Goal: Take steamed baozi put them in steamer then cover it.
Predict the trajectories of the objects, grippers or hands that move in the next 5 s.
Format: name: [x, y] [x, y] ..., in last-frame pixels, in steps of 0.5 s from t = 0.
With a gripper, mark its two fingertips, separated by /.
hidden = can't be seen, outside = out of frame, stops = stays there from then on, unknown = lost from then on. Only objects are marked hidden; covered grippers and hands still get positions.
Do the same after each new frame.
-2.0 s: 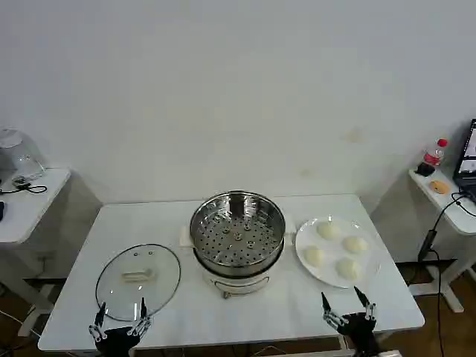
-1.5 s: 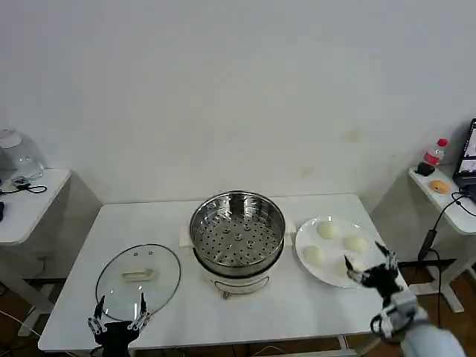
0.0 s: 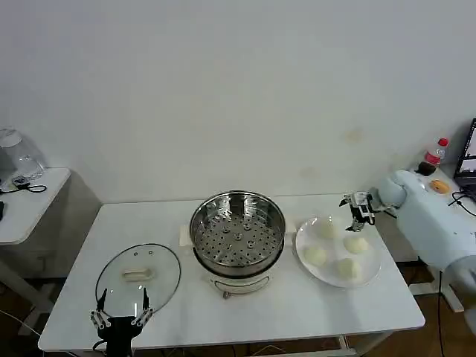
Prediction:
white baozi: [328, 230] [328, 230] [328, 230] [328, 229] [329, 219] [323, 192] [277, 190] [240, 191] [237, 202] [234, 212] [234, 212]
robot's left gripper: [111, 286]/[145, 285] [111, 288]/[145, 287] [109, 289]/[143, 288] [106, 289]/[141, 287] [106, 289]/[141, 288] [104, 286]/[139, 285] [101, 282]/[136, 281] [94, 282]/[130, 280] [89, 284]/[126, 281] [89, 283]/[125, 280] [94, 279]/[130, 277]
robot's right gripper: [341, 234]/[335, 214] [332, 241]/[326, 222] [330, 241]/[324, 222] [329, 239]/[325, 225] [333, 222]/[329, 207] [319, 185]/[314, 169] [266, 181]/[255, 164] [241, 211]/[226, 200] [241, 218]/[225, 210] [244, 218]/[223, 209] [256, 199]/[235, 185]

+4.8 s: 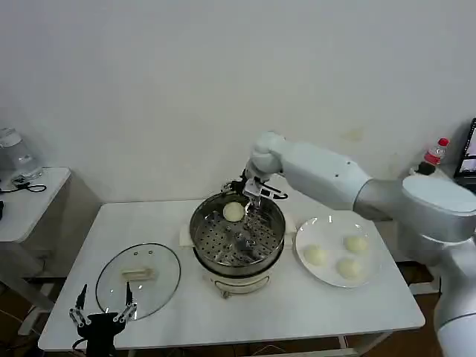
white baozi: [315, 255] [315, 255] [315, 255] [315, 255] [315, 255] [314, 255] [315, 249] [316, 220] [287, 177] [240, 206] [216, 227]
robot's left gripper: [92, 281]/[128, 279] [99, 270]/[135, 270] [96, 263]/[133, 263] [94, 261]/[130, 261] [91, 262]/[128, 262] [89, 265]/[126, 264] [89, 265]/[126, 264] [92, 261]/[129, 261] [90, 255]/[127, 254] [85, 252]/[122, 252] [82, 252]/[120, 251]
robot's right gripper: [246, 209]/[225, 198] [294, 201]/[276, 183] [330, 240]/[316, 218] [330, 261]/[320, 239] [321, 268]/[313, 246] [316, 267]/[308, 247] [317, 262]/[310, 245] [318, 219]/[311, 200] [273, 193]/[267, 172] [225, 226]/[220, 206] [214, 246]/[210, 226]

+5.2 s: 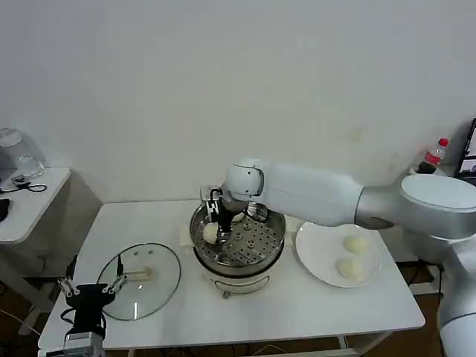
white baozi: [348, 268] [348, 268] [348, 268] [348, 268] [348, 268] [348, 268] [348, 268] [347, 267] [350, 256] [333, 210] [287, 187]
robot's left gripper: [81, 252]/[119, 251] [81, 253]/[119, 252] [87, 252]/[124, 252] [96, 250]/[133, 251] [99, 254]/[135, 255] [97, 259]/[133, 260] [94, 260]/[130, 261] [94, 260]/[130, 260] [93, 259]/[129, 259] [93, 257]/[129, 257] [88, 257]/[124, 257]
robot's right gripper: [212, 247]/[208, 227] [211, 244]/[208, 221] [225, 229]/[221, 205] [293, 230]/[287, 205] [351, 261]/[344, 236] [366, 276]/[358, 252] [352, 280]/[344, 258] [348, 280]/[342, 262] [349, 269]/[343, 251] [330, 216]/[325, 198] [282, 197]/[272, 178]

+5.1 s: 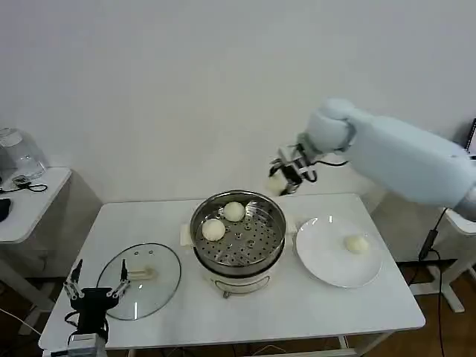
white baozi: [277, 184] [255, 212] [234, 241] [235, 245] stops
robot's left gripper: [86, 256]/[123, 256] [80, 257]/[117, 256] [78, 258]/[116, 257] [79, 258]/[117, 256] [80, 257]/[117, 255] [87, 254]/[124, 254] [97, 249]/[132, 250] [98, 252]/[133, 253] [94, 254]/[129, 255] stops
robot's right gripper: [271, 202]/[261, 184] [243, 238]/[228, 225] [240, 254]/[223, 244] [246, 261]/[223, 250] [248, 255]/[224, 244] [263, 221]/[244, 203] [327, 215]/[317, 193] [362, 239]/[355, 217] [360, 248]/[355, 228] [356, 254]/[351, 234] [355, 253]/[351, 237]

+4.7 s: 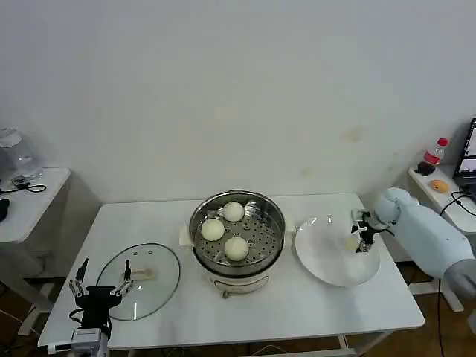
white baozi: [355, 243] [354, 238] [341, 200] [288, 190] [271, 202] [263, 220] [260, 226] stops
robot's right gripper: [353, 252]/[350, 237] [355, 247]/[352, 231] [337, 209]/[334, 191] [284, 198]/[280, 178] [260, 220]/[258, 201] [257, 236]/[257, 217] [257, 236]/[256, 218] [257, 231]/[257, 209] [249, 218]/[252, 194] [249, 188]/[259, 163] [286, 167]/[309, 148]

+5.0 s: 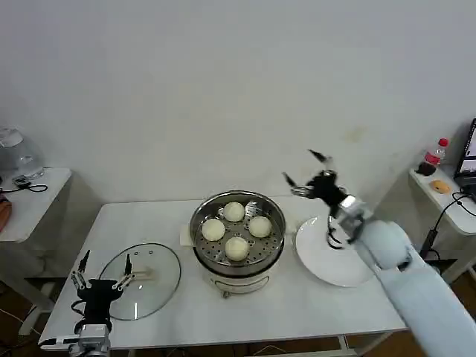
glass lid with cream handle: [138, 282] [138, 282] [138, 282] [138, 282] [138, 282] [139, 280] [130, 272] [120, 259] [120, 230] [145, 218] [184, 220]
robot's left gripper: [94, 249]/[129, 251] [103, 264]/[128, 275] [122, 273]/[135, 289] [125, 264]/[134, 280] [129, 256]/[136, 272] [139, 258]/[139, 258] [138, 257]/[138, 257] [124, 241]/[124, 241] [114, 207]/[114, 207] [141, 194]/[141, 194] [183, 193]/[183, 193]
robot's right gripper: [286, 167]/[309, 148] [374, 199]/[407, 191] [407, 224]/[444, 221] [416, 236]/[453, 234] [417, 242]/[455, 241] [417, 246]/[455, 244] [417, 246]/[454, 244] [414, 246]/[451, 245] [402, 247]/[439, 245] [386, 246]/[421, 244] [374, 250]/[407, 248]

